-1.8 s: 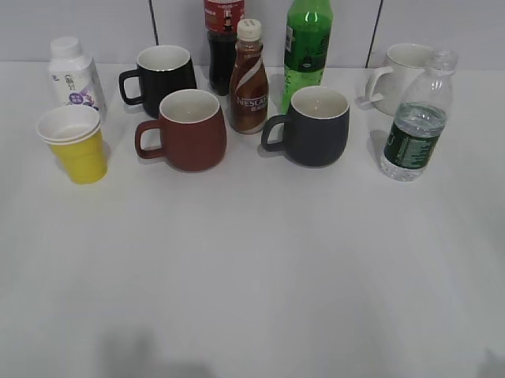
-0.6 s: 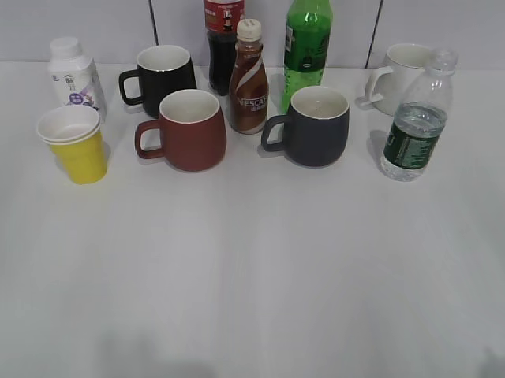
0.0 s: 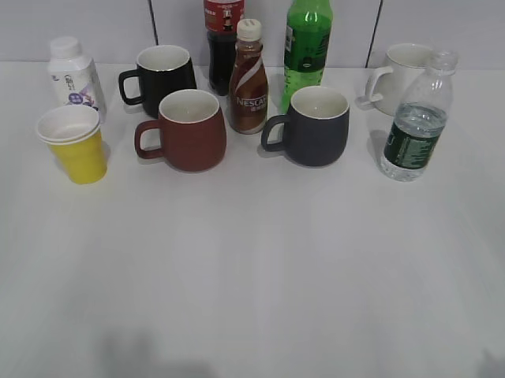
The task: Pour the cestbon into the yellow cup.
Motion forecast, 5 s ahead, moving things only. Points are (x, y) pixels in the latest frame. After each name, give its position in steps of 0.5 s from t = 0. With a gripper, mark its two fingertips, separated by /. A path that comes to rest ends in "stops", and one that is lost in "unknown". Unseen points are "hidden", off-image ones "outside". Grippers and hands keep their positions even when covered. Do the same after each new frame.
yellow paper cup: (76, 145) (76, 145) (76, 145) (76, 145) (76, 145) (76, 145) (76, 143) (76, 141) (76, 138) (71, 141) (95, 156)
robot's left gripper: outside outside outside (16, 148)/(50, 148) (18, 175)/(58, 179) (30, 167)/(80, 176) (54, 161)/(101, 168) (57, 143)/(102, 149) (70, 135)/(107, 140) (67, 140)/(95, 144) (102, 153)/(127, 165)
robot's right gripper: outside outside outside outside (486, 112)/outside (480, 86)/outside (476, 83)/outside (476, 82)/outside (473, 85)/outside (452, 124)/(500, 119) (406, 152)/(458, 144)

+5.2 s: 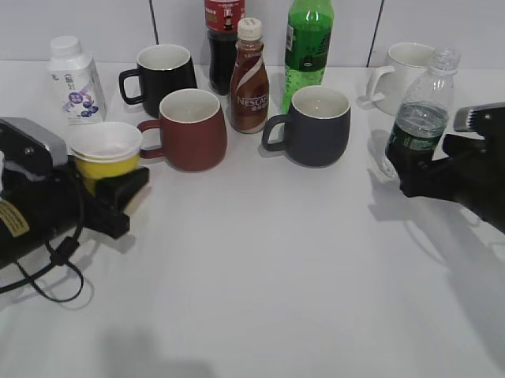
yellow paper cup: (109, 162) (147, 183) (202, 159) (260, 152) (275, 164) (284, 159) (292, 163) (295, 164) (298, 165) (309, 172) (312, 167)
clear water bottle with green label: (419, 120) (419, 120) (414, 117) (403, 59) (387, 33) (371, 48) (365, 62) (363, 74) (362, 76) stops
robot's left gripper: (119, 159)/(142, 172) (162, 182)/(181, 200) (219, 159)/(237, 178) (274, 151)/(294, 173) (292, 164)/(310, 186) (299, 156)/(317, 179) (307, 166)/(322, 191) (315, 167)/(330, 194) (316, 168)/(330, 196) (328, 175)/(343, 204) (331, 170)/(345, 199)
robot's right gripper: (395, 152)/(445, 144) (381, 129)/(426, 124) (381, 127)/(412, 122) (366, 83)/(396, 56) (350, 50)/(375, 12) (340, 63)/(355, 20) (336, 84)/(342, 39) (340, 92)/(341, 49) (339, 91)/(339, 48) (337, 87)/(337, 44) (338, 87)/(336, 44)

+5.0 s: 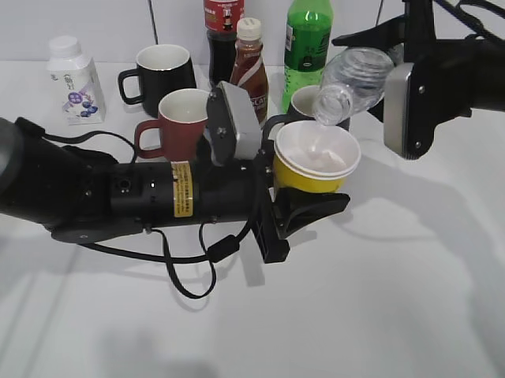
yellow paper cup: (312, 167) (314, 173) (314, 177) (313, 183) (313, 185) (314, 185) (315, 184) (315, 183) (310, 169) (251, 128) (168, 88)
clear water bottle with green label: (359, 78) (360, 80) (359, 83) (360, 84) (360, 86) (362, 84) (363, 83) (362, 81) (363, 59) (378, 19) (397, 8)
robot's left gripper: (331, 170)/(345, 199) (333, 176)/(347, 207) (333, 177)/(346, 208) (331, 185)/(343, 216) (331, 190)/(343, 221) (331, 190)/(344, 221) (334, 187)/(346, 219) (334, 187)/(346, 218) (329, 173)/(343, 202) (280, 131)/(294, 156) (194, 84)/(211, 104)
robot's right gripper: (338, 87)/(336, 44) (338, 86)/(335, 44) (339, 86)/(335, 45) (339, 86)/(335, 45) (340, 86)/(335, 46) (342, 84)/(336, 44) (345, 82)/(339, 43) (345, 81)/(339, 42) (335, 81)/(342, 36) (335, 36)/outside outside

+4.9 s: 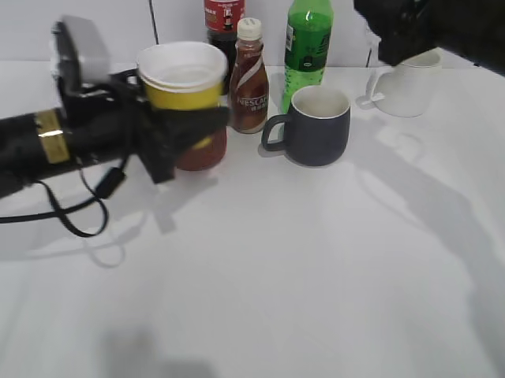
yellow paper cup: (184, 91) (119, 78) (94, 86) (79, 102) (88, 130) (91, 135) stops
clear water bottle with green label: (392, 0) (411, 34) (428, 57) (441, 74) (441, 74) (440, 77) (428, 94) (414, 110) (412, 114) stops
robot's left gripper: (216, 93)/(231, 115) (143, 77)/(162, 93) (97, 84)/(119, 94) (93, 100)/(116, 109) (97, 131)/(119, 139) (98, 135)/(125, 146) (86, 145)/(121, 158) (71, 150)/(108, 163) (48, 130)/(89, 142) (37, 125)/(76, 129) outside/(13, 101)
robot's right gripper: outside (376, 31)/(408, 25) (401, 80)/(434, 80) (405, 80)/(439, 79) (407, 80)/(442, 78) (407, 80)/(442, 78) (397, 106)/(429, 102) (379, 126)/(409, 120) (373, 128)/(414, 122) (387, 143)/(430, 141) (402, 167)/(446, 164)

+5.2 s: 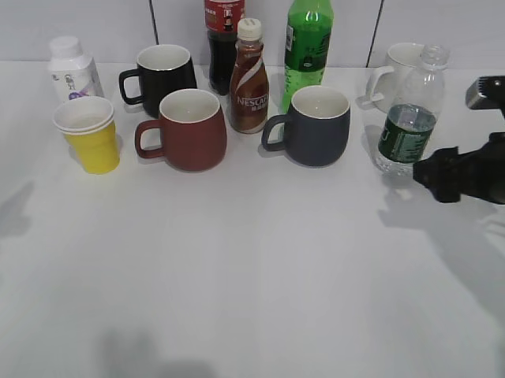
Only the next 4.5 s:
robot's right gripper: (417, 171)/(463, 167) (482, 189)/outside outside outside outside outside outside stops

